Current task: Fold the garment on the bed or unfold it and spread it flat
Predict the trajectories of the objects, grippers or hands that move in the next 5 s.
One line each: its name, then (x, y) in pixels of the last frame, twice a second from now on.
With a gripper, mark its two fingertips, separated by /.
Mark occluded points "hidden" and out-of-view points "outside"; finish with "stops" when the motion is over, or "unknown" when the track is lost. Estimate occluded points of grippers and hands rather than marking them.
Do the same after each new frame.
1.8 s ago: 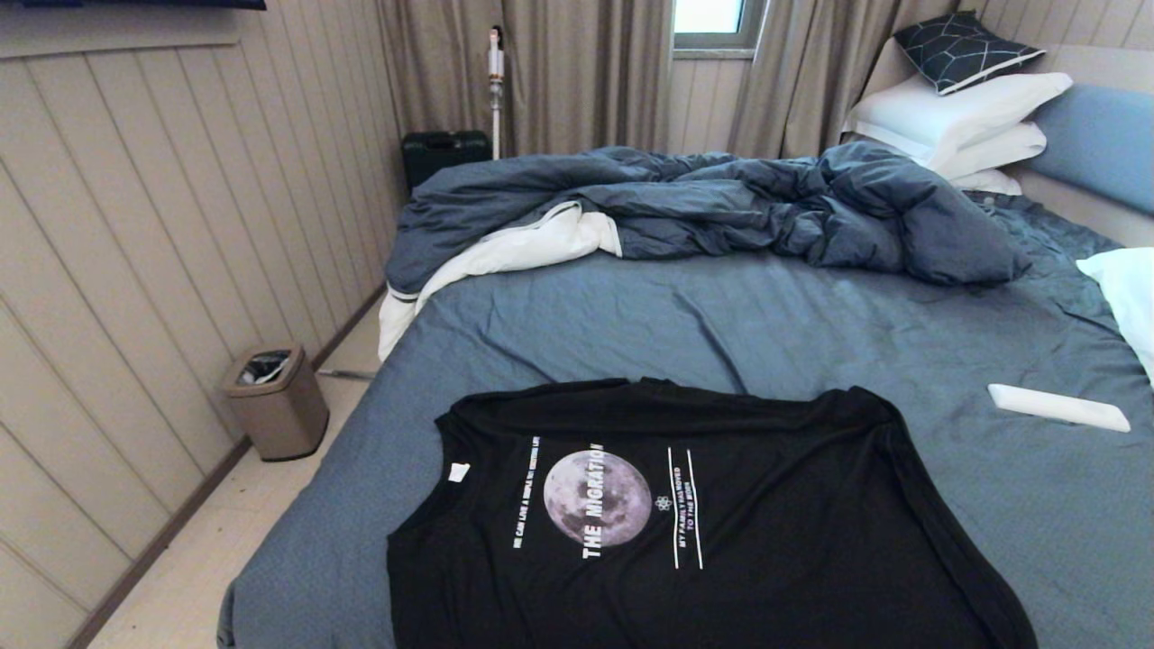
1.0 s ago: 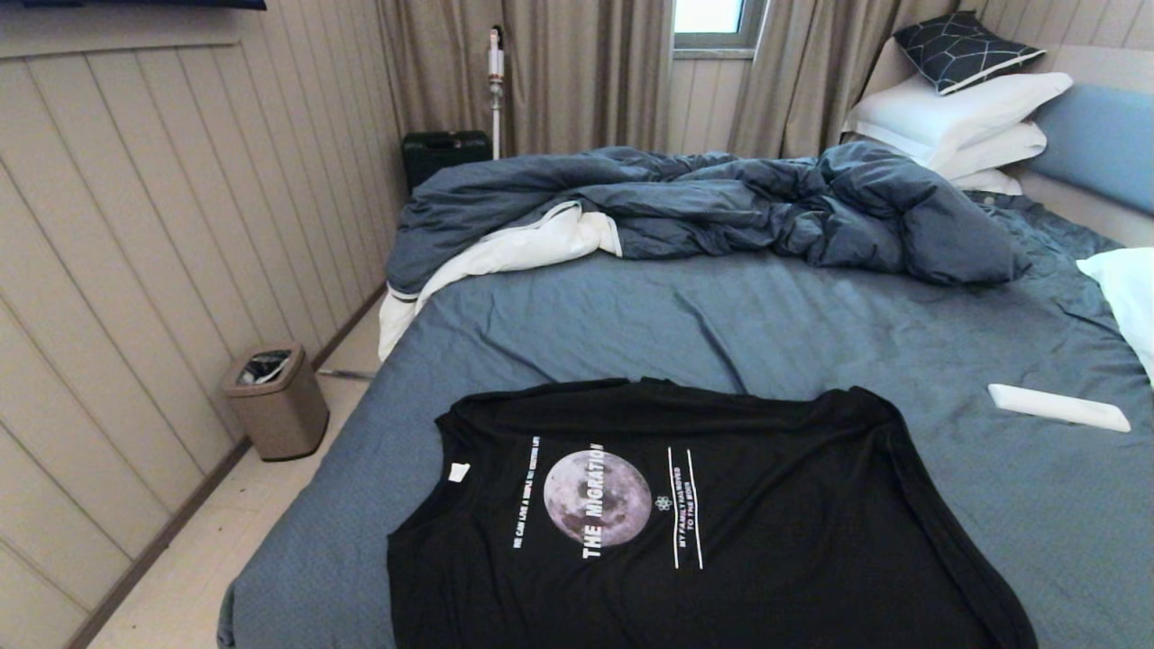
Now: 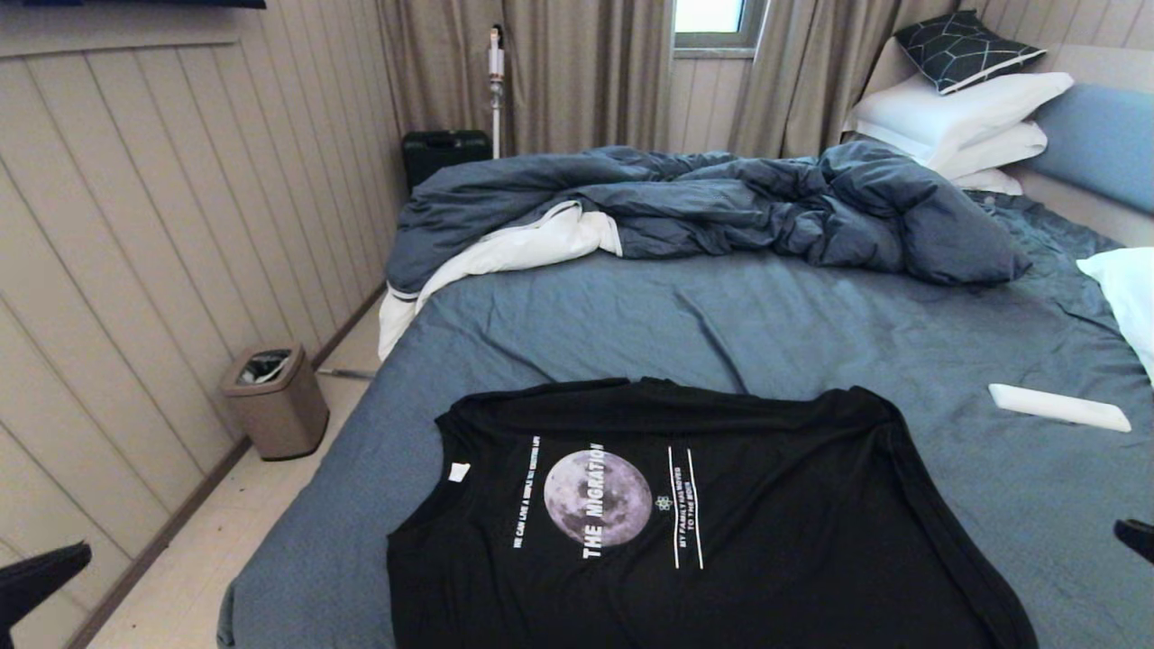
robot's left gripper: (95, 563)/(98, 563) (258, 545)/(260, 545) (317, 594)/(319, 595) (344, 600)/(346, 601) (356, 606)/(357, 606) (362, 600)/(364, 600) (361, 598)/(363, 598) (362, 599)/(364, 599) (368, 591)/(370, 591) (368, 588)/(370, 588) (371, 581)/(372, 581)
robot's right gripper: (1114, 520)/(1118, 521) (1085, 577)/(1089, 578) outside outside outside outside outside outside outside outside outside

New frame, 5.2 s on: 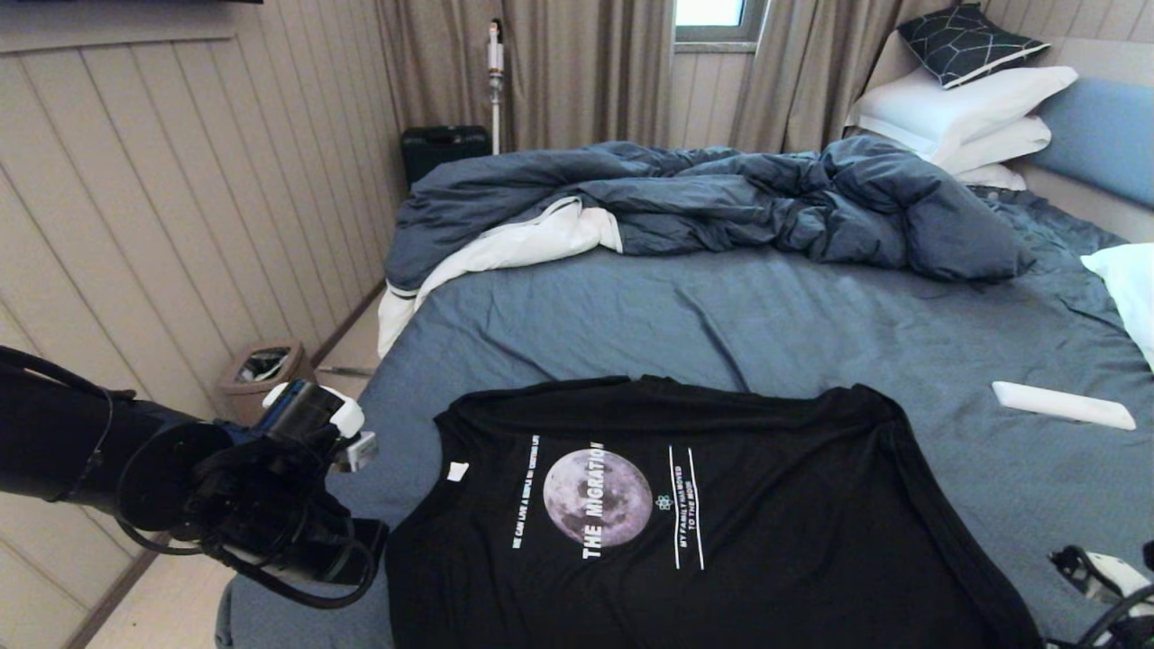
robot's left gripper: (370, 580)/(372, 581) (370, 574)/(371, 574) (371, 562)/(373, 562) (372, 560)/(373, 560) (370, 562)/(372, 562) (374, 529)/(376, 529) (358, 551)/(360, 551) (341, 587)/(343, 587) (345, 574)/(347, 574) stops
robot's right gripper: outside (1046, 605)/(1049, 606) (1029, 577)/(1033, 578) (1020, 594)/(1023, 595) (1002, 592)/(1050, 606) (990, 547)/(1068, 576) (989, 578)/(1083, 618) outside outside (928, 637)/outside (918, 569)/(955, 581)

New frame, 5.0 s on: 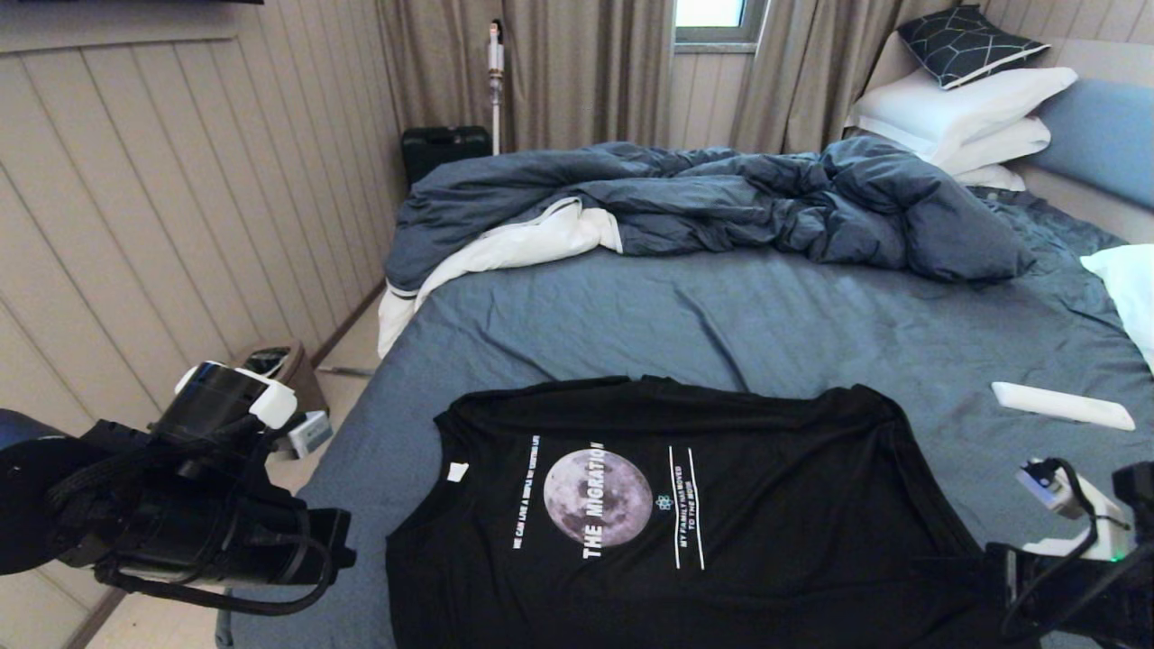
robot's left gripper: (348, 569)/(350, 569) (350, 579)/(352, 579) outside outside (352, 633)/(401, 634) (353, 620)/(430, 620) (369, 641)/(457, 629) (344, 624)/(437, 612) (328, 642)/(422, 626) (335, 589)/(422, 565) (362, 576)/(447, 551)
robot's right gripper: (918, 569)/(955, 581) (988, 588)/(991, 589) (1111, 614)/(1114, 616) (1133, 608)/(1137, 609) (1133, 592)/(1137, 594) (1142, 576)/(1146, 578) outside outside outside (1138, 557)/(1142, 559) (1133, 558)/(1137, 560)

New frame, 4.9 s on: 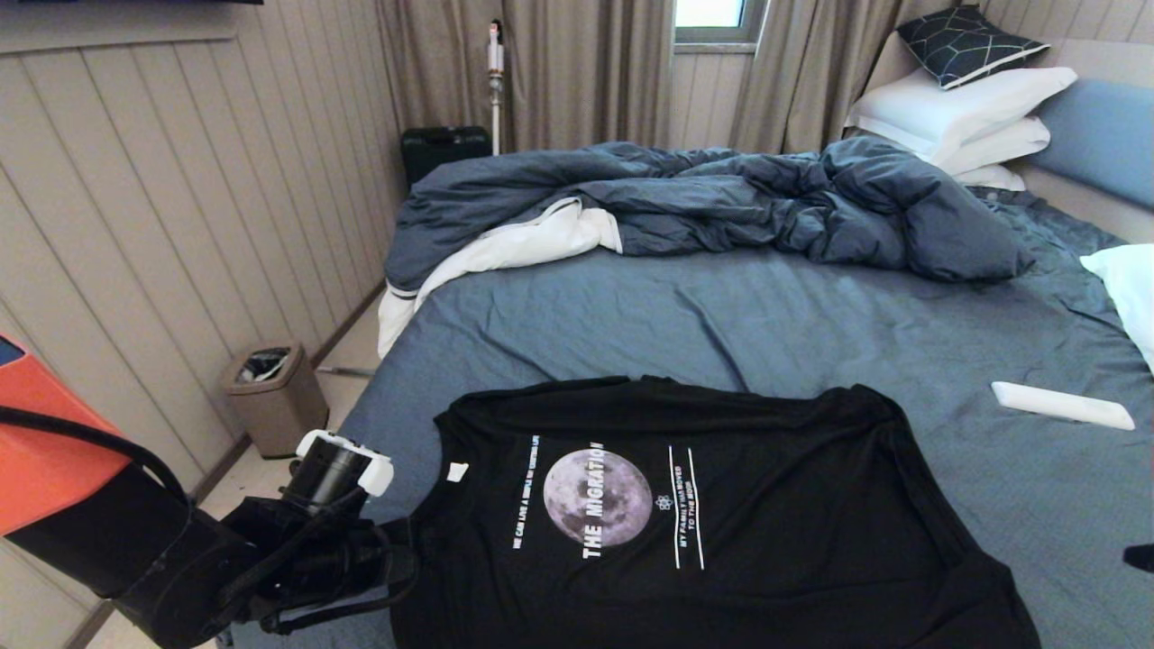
robot's left gripper: (361, 576)/(446, 551) (361, 580)/(447, 555) (362, 579)/(447, 555) (363, 577)/(448, 552) (358, 569)/(444, 543) (329, 597)/(428, 580) (384, 615)/(483, 601) (366, 621)/(463, 601) (369, 629)/(466, 609) (379, 624)/(474, 605) (404, 619)/(453, 609)
robot's right gripper: (1132, 560)/(1136, 562) (1130, 568)/(1134, 570) (1129, 582)/(1133, 584) (1127, 584)/(1131, 586) (1122, 594)/(1126, 596) (1114, 594)/(1118, 596) (1124, 578)/(1128, 579) (1125, 572)/(1128, 574) (1134, 571)/(1138, 573) (1131, 565)/(1135, 567) (1127, 563)/(1131, 565)

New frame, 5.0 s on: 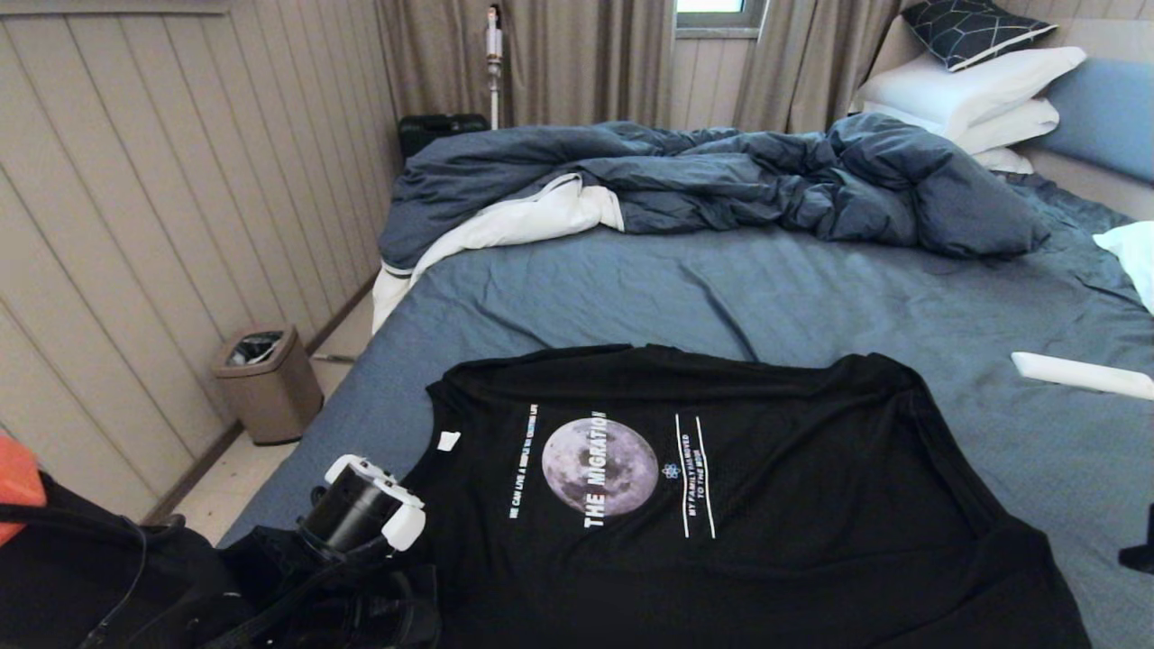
black T-shirt with moon print: (703, 512) (703, 512) (703, 512) (703, 512) (703, 512) (704, 512) (705, 512) (708, 511) (707, 509) (703, 506) (683, 491)
robot's left gripper: (404, 619)/(453, 609) (425, 609)/(427, 609) (425, 610)/(426, 610) (422, 612)/(424, 612) (421, 616)/(423, 616) (416, 618)/(418, 618) (397, 617)/(399, 617) (424, 566)/(426, 565) (392, 572)/(394, 571) (378, 567)/(380, 566) (406, 493)/(407, 492)
robot's right gripper: (1127, 563)/(1131, 565) (1122, 587)/(1125, 589) (1062, 622)/(1123, 642) (1029, 625)/outside (1027, 634)/outside outside (1075, 636)/(1078, 637) (1076, 604)/(1079, 605) (1069, 603)/(1072, 604) (1076, 584)/(1079, 586) (1073, 521)/(1076, 523)

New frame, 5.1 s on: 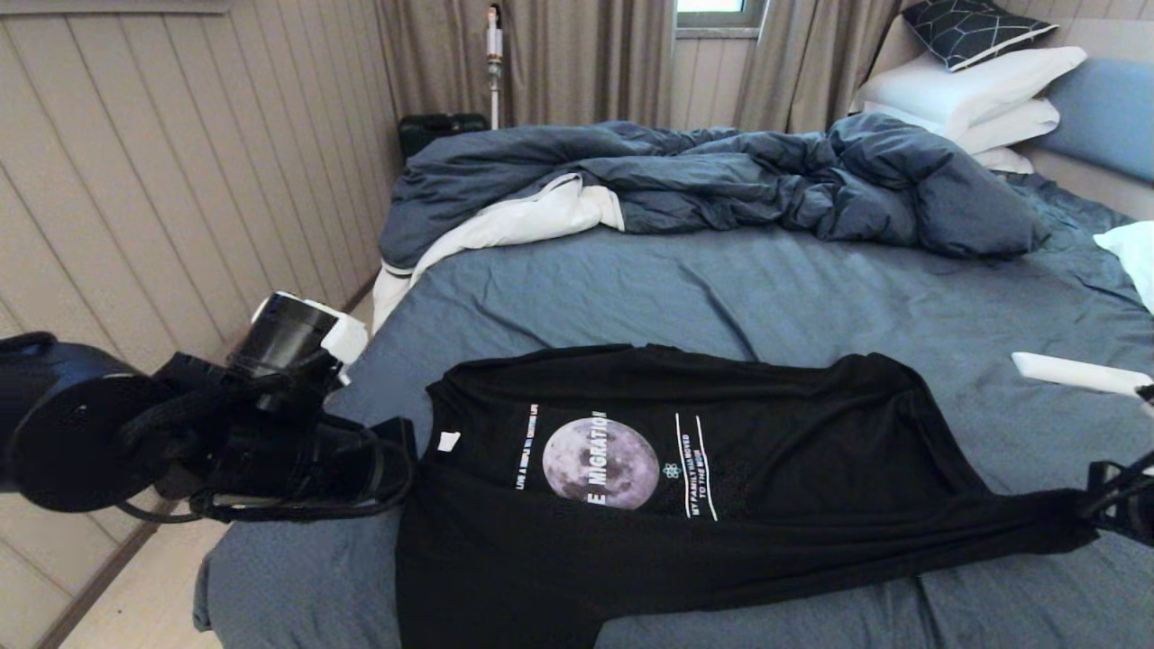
robot's left gripper: (410, 487)/(411, 486) (441, 465)/(443, 465) (455, 449)/(456, 449) (426, 465)/(465, 451) (386, 494)/(457, 470) (363, 505)/(449, 477) (351, 516)/(443, 486) (341, 539)/(437, 512) (340, 597)/(440, 588) (368, 647)/outside (391, 626)/(485, 634)
robot's right gripper: (1067, 515)/(1070, 517) (1031, 491)/(1034, 492) (1004, 482)/(1007, 483) (980, 477)/(1013, 489) (975, 470)/(1045, 496) (1000, 478)/(1065, 500) (1037, 500)/(1040, 502) (1046, 531)/(1050, 532) (1051, 526)/(1054, 528) (1030, 500)/(1033, 502) (1018, 487)/(1021, 488)

